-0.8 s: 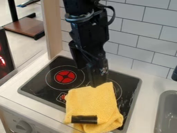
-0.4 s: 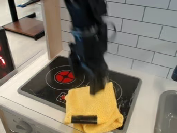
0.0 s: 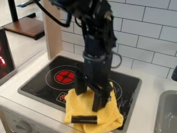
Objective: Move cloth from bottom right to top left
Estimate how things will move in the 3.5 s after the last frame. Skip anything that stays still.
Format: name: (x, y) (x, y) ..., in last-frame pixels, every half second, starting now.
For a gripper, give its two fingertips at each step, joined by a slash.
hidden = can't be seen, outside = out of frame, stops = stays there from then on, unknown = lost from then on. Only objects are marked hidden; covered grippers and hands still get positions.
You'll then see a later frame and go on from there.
yellow cloth: (93, 108) (94, 110) (97, 109) (102, 101) (101, 93) (89, 89) (77, 85) (67, 82)
black robot gripper: (81, 93)/(98, 110) (83, 100)/(99, 118) (87, 102)/(102, 118) (93, 94)/(108, 108) (91, 87)/(107, 100) (79, 83)/(96, 94) (66, 80)/(85, 88) (56, 77)/(77, 83)

